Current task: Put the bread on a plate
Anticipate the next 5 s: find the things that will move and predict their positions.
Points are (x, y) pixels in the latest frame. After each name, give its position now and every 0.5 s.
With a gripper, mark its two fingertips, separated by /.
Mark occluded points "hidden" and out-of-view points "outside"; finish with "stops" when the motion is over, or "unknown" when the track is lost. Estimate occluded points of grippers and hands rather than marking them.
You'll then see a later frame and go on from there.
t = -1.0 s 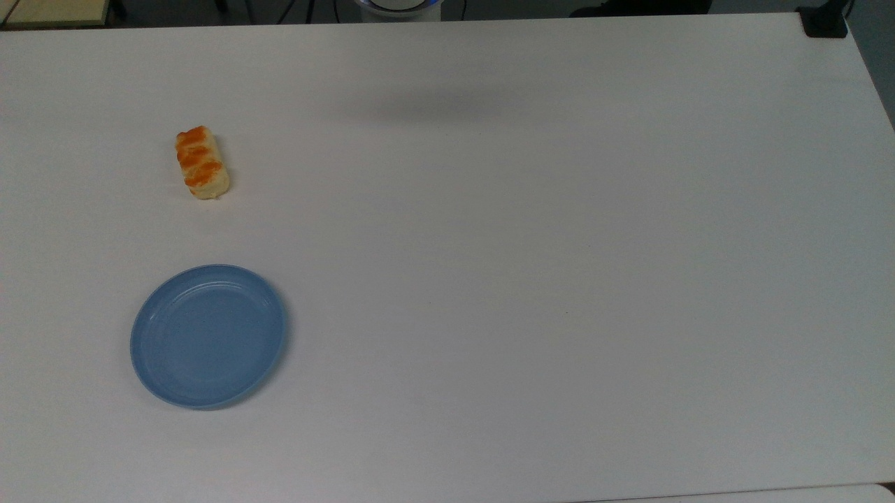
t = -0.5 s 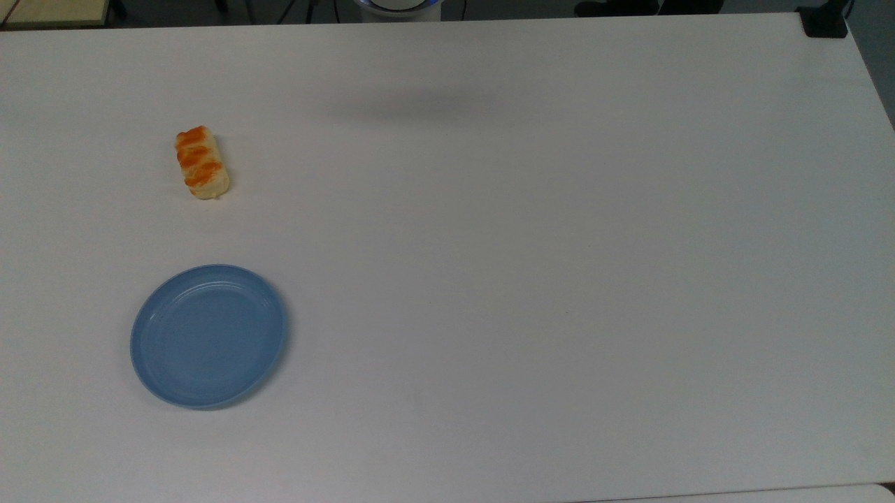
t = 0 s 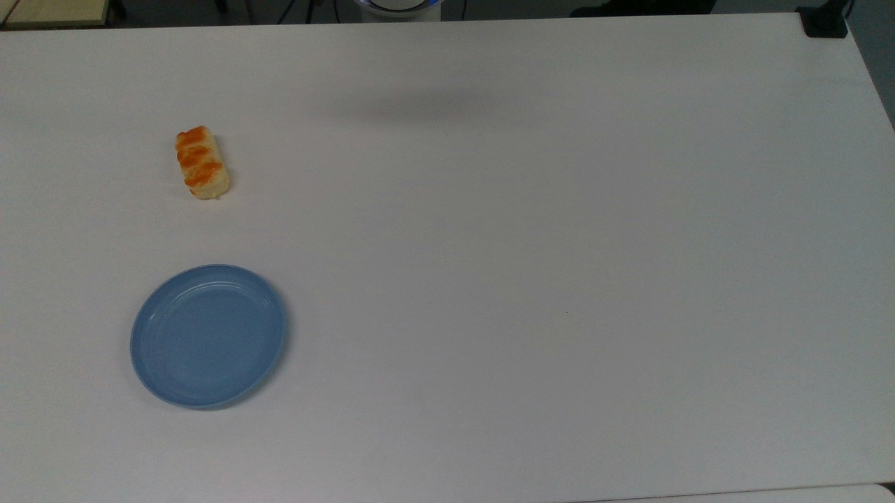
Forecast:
plush bread loaf: (203, 163) (203, 163) (203, 163) (203, 163) (203, 163) (203, 163) (202, 163) (195, 164) (182, 163) (188, 174) (207, 226)
gripper: outside/(314, 0) outside/(314, 2) outside (173, 54)/(242, 57) (161, 94)/(226, 95) (164, 134)/(226, 134) (166, 154)/(226, 152) (178, 162)/(212, 161) (159, 156)/(192, 157) (165, 150)/(201, 155) (196, 216)/(229, 226)

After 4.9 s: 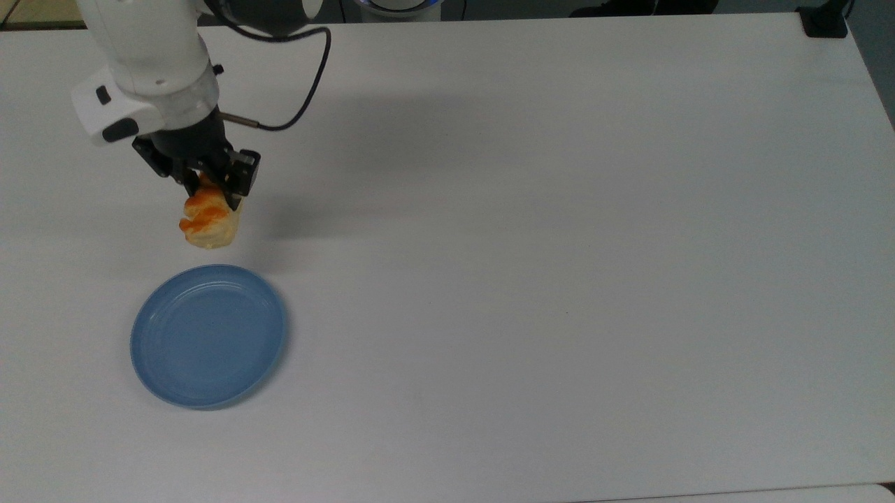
plush bread loaf: (211, 208) (198, 266) (187, 307) (198, 323) (212, 331) stops
gripper: (197, 194)/(231, 202) (186, 246)/(217, 259) (181, 289)/(208, 304) (184, 299)/(216, 317) (167, 289)/(221, 321) (133, 168)/(200, 199) outside/(256, 8) outside (269, 4)/(353, 5) (267, 11)/(349, 17) (259, 9)/(340, 15)

